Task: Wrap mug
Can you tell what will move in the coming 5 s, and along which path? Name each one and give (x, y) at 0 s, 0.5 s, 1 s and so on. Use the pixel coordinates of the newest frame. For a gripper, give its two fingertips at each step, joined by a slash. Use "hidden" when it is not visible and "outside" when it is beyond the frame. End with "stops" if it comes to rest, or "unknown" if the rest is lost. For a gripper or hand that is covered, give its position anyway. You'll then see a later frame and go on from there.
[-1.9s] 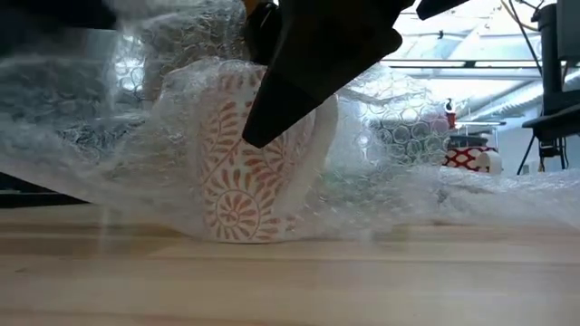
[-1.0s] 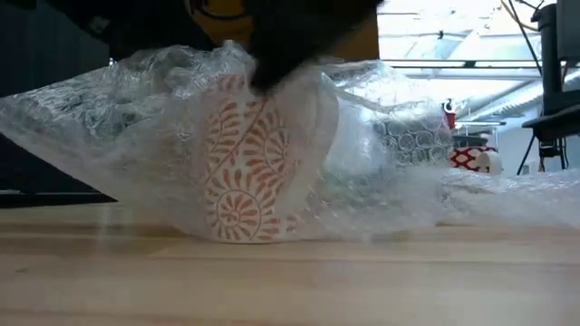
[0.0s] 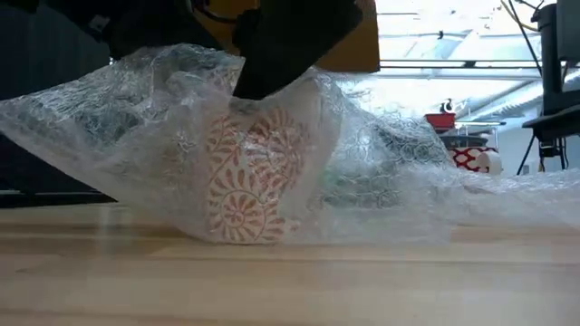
white mug with orange leaf pattern: (259, 157) (260, 156) (260, 156) (261, 155) (262, 155) (263, 155) (263, 155) (266, 155) (270, 155) (272, 152) (280, 153)
clear bubble wrap sheet: (236, 147) (236, 144) (236, 142) (237, 142) (239, 141) (238, 142) (234, 142) (233, 142) (232, 142) (238, 139) (248, 138)
left gripper: (232, 83)/(223, 87) (233, 84)/(224, 88) (234, 85)/(225, 89) (237, 86)/(228, 89) (241, 86)/(232, 90) (243, 87)/(234, 91) (243, 87)/(234, 91) (244, 87)/(235, 90) (244, 86)/(235, 90) (237, 82)/(228, 86) (239, 79)/(229, 83)
right gripper: (245, 100)/(252, 86) (247, 72)/(254, 63) (250, 45)/(256, 41) (264, 37)/(271, 33) (278, 24)/(284, 20) (291, 40)/(298, 39) (304, 100)/(313, 104) (290, 115)/(299, 118) (276, 131)/(285, 132) (295, 100)/(304, 100) (294, 99)/(307, 87)

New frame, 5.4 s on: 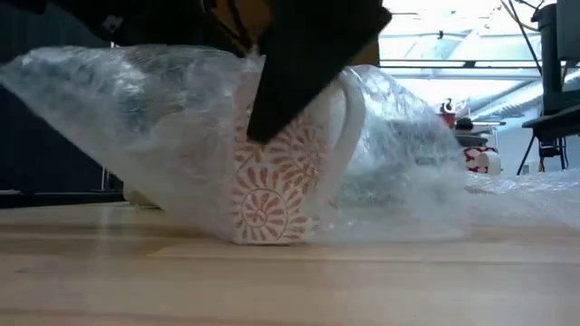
white mug with orange leaf pattern: (286, 156) (295, 157) (297, 157) (297, 156) (296, 156) (302, 157) (304, 157) (304, 157) (304, 157) (301, 159) (299, 159)
clear bubble wrap sheet: (254, 140) (263, 139) (265, 139) (271, 139) (299, 142) (309, 147) (313, 147) (313, 147) (317, 153) (317, 159) (311, 159)
left gripper: (246, 77)/(236, 81) (195, 27)/(172, 27) (98, 29)/(63, 56) (119, 31)/(83, 108) (211, 48)/(163, 92) (242, 80)/(194, 109) (249, 91)/(201, 118) (249, 91)/(201, 118) (251, 84)/(200, 114) (241, 64)/(180, 97) (194, 73)/(149, 86)
right gripper: (256, 140)/(276, 113) (258, 181)/(276, 149) (261, 184)/(279, 152) (260, 185)/(279, 153) (260, 186)/(279, 154) (275, 162)/(289, 133) (283, 53)/(295, 41) outside (276, 83)/(287, 72) (285, 157)/(294, 128) (279, 182)/(291, 150)

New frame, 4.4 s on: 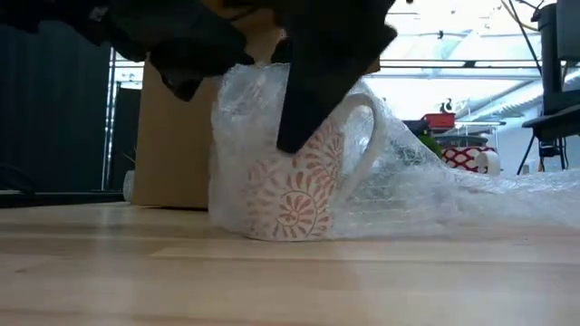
white mug with orange leaf pattern: (301, 159) (300, 159) (298, 159) (299, 160) (291, 160) (295, 160) (307, 160) (312, 157) (315, 156) (319, 159) (320, 160)
clear bubble wrap sheet: (319, 158) (313, 159) (313, 159) (313, 155) (304, 154) (305, 155) (312, 156) (314, 154) stops
left gripper: (253, 62)/(188, 100) (205, 70)/(157, 88) (206, 116)/(158, 117) (239, 89)/(181, 101) (259, 49)/(198, 75) (273, 59)/(212, 82) (274, 71)/(212, 97) (265, 83)/(205, 107) (266, 86)/(204, 109) (273, 84)/(205, 107) (276, 83)/(205, 106)
right gripper: (286, 151)/(295, 122) (280, 176)/(291, 144) (278, 187)/(290, 154) (282, 188)/(294, 155) (276, 188)/(290, 156) (292, 192)/(303, 158) (301, 190)/(312, 157) (305, 103)/(313, 83) (306, 35)/(313, 25) (328, 74)/(335, 68) (334, 87)/(341, 83)

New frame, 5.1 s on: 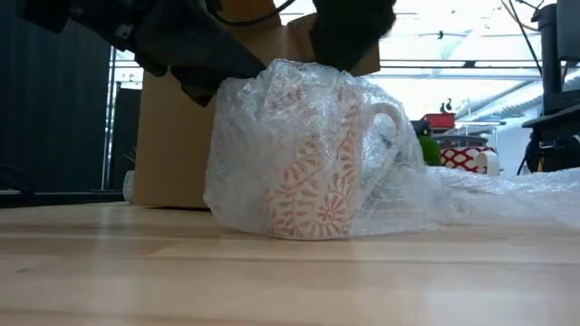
white mug with orange leaf pattern: (320, 160) (323, 160) (319, 160) (319, 160) (326, 156) (324, 155) (331, 159) (332, 159) (333, 159) (333, 159) (324, 158)
clear bubble wrap sheet: (317, 154) (319, 154) (314, 153) (314, 153) (316, 148) (313, 147) (327, 151) (329, 151) (329, 151) (327, 151) (316, 145)
left gripper: (276, 83)/(205, 106) (276, 81)/(205, 105) (275, 82)/(205, 107) (275, 83)/(205, 107) (276, 83)/(207, 107) (271, 84)/(204, 108) (269, 89)/(206, 110) (268, 90)/(205, 110) (268, 91)/(205, 110) (268, 91)/(205, 110) (258, 27)/(201, 63)
right gripper: (333, 86)/(341, 81) (340, 118)/(349, 113) (313, 72)/(319, 68) (326, 104)/(335, 100) (304, 149)/(315, 145) (299, 136)/(311, 131) (329, 90)/(334, 84) (391, 42)/(365, 31) (423, 94)/(430, 87) (382, 141)/(419, 141) (372, 147)/(379, 142)

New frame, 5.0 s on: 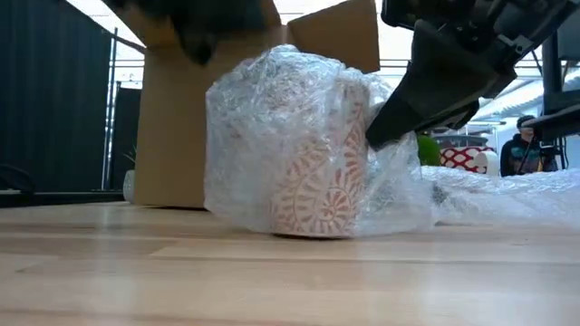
right gripper: (372, 147)/(379, 142) outside outside outside outside (230, 127)/(239, 125) (226, 115)/(242, 113) (222, 68)/(240, 66) outside outside outside

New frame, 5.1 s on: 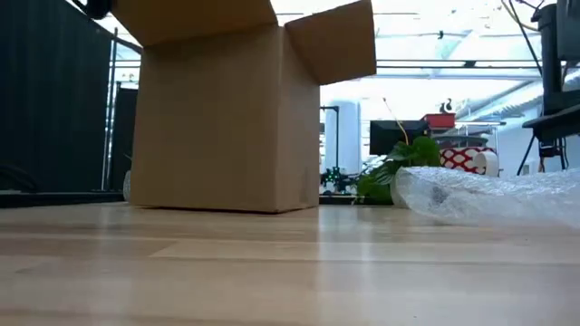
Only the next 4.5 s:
clear bubble wrap sheet: (497, 197) (494, 198) (498, 203) (463, 166) (372, 125) (331, 146) (399, 136) (399, 136) (401, 136) (406, 138)
left gripper: outside outside outside outside outside outside (238, 132)/(235, 113) (186, 191)/(213, 185) (181, 232)/(205, 215) (212, 207)/(217, 199)

